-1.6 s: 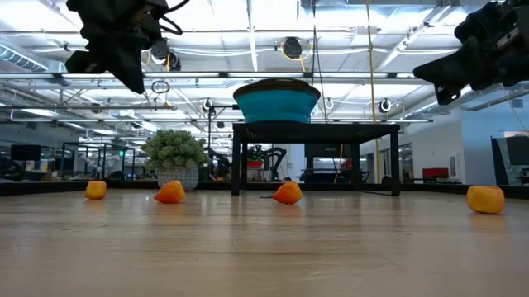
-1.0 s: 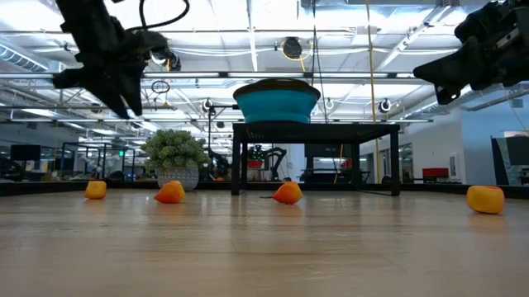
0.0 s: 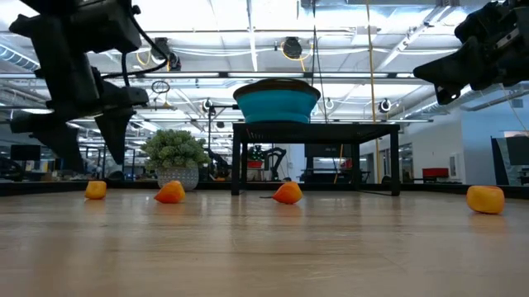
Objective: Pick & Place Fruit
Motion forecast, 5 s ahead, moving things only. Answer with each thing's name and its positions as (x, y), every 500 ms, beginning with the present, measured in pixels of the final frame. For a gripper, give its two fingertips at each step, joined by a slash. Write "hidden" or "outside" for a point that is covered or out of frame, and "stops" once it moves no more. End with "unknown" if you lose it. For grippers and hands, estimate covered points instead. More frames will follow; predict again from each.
yellow-orange round fruit: (96, 190) (96, 190) (96, 190) (88, 190) (101, 187) (198, 125) hidden hidden hidden (260, 37) (255, 45)
robot's left gripper: (85, 174)/(122, 164) (76, 197)/(116, 192) (73, 203)/(117, 198) (80, 202)/(105, 200) (96, 196)/(110, 195) (207, 134)/(213, 127) outside outside outside (263, 17)/(264, 5) (256, 45)/(261, 39)

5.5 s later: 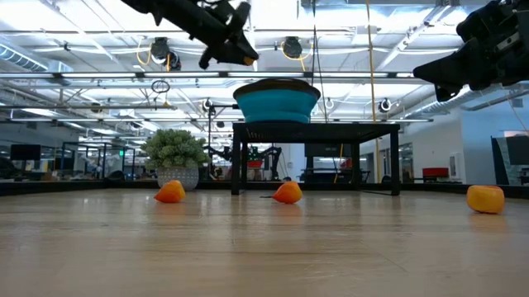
robot's left gripper: (254, 62)/(258, 57) (261, 89)/(266, 87) (261, 95)/(265, 93) (261, 95)/(268, 92) (261, 77)/(268, 71) (264, 26)/(270, 14) outside outside (250, 2)/(250, 2) (202, 6)/(202, 6) (171, 28)/(170, 28)
robot's right gripper: (414, 73)/(414, 73) (412, 75)/(412, 75) (412, 77)/(412, 77) (412, 77)/(412, 77) (412, 76)/(412, 76) (412, 76)/(412, 76) (423, 69)/(423, 69) (428, 55)/(428, 55) (424, 53)/(424, 53) (414, 25)/(414, 25) (434, 39)/(434, 39)

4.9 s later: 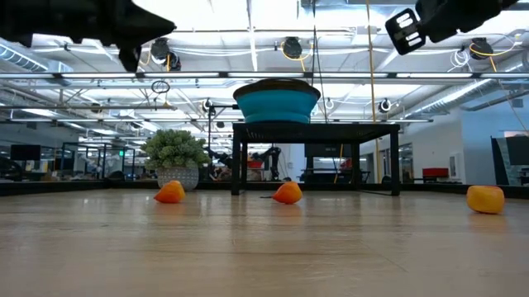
yellow-orange round fruit: (485, 199) (485, 199) (485, 199) (485, 199) (485, 199) (485, 199) (484, 199) (476, 196) (440, 164) hidden hidden
robot's left gripper: (175, 25)/(175, 25) (163, 47)/(163, 47) (163, 56)/(163, 55) stops
robot's right gripper: (424, 31)/(424, 31) (452, 85)/(451, 85) (481, 103)/(456, 109) (499, 124)/(446, 133) (506, 159)/(451, 165) (515, 191)/(460, 192) (513, 209)/(464, 207) (489, 206)/(466, 205) (467, 194)/(451, 194) (365, 55)/(357, 62) outside

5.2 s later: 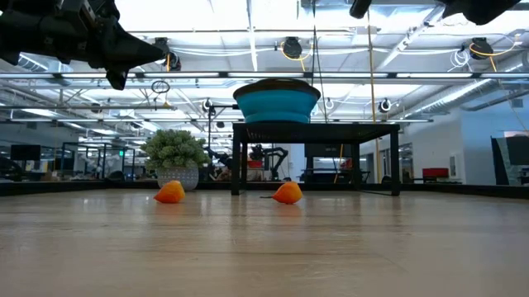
robot's right gripper: outside outside outside (311, 20)/(312, 25) (292, 38)/(294, 40) (278, 73)/(281, 73) (285, 86)/(288, 86) (287, 90)/(290, 91) (287, 90)/(290, 90) (298, 45)/(298, 45) (330, 24)/(330, 24)

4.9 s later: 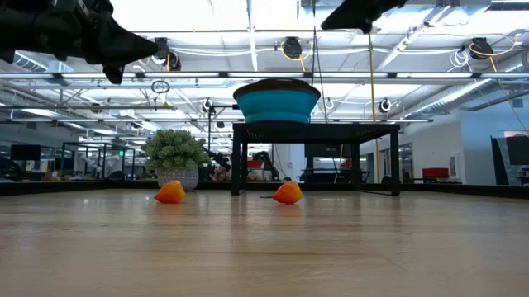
robot's left gripper: (159, 48)/(159, 47) (160, 31)/(159, 29) (170, 17)/(170, 15) (197, 14)/(197, 12) (213, 48)/(213, 45) (197, 88)/(198, 87) (192, 109)/(192, 108) (190, 128)/(188, 125) (185, 143)/(176, 147) (172, 176)/(160, 181) (173, 192)/(161, 197)
robot's right gripper: (322, 26)/(322, 26) (365, 20)/(365, 20) (388, 29)/(388, 29) (408, 25)/(408, 25) (419, 24)/(419, 24) stops

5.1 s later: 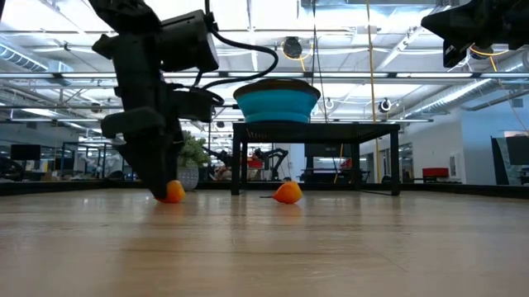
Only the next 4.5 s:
red-orange pear: (170, 192) (190, 153) (209, 113) (229, 73) hidden hidden hidden hidden hidden hidden
robot's left gripper: (175, 193)/(164, 199) (177, 201)/(169, 203) (178, 197)/(175, 198) (236, 85)/(235, 74) outside outside outside outside outside (262, 18)/(265, 5)

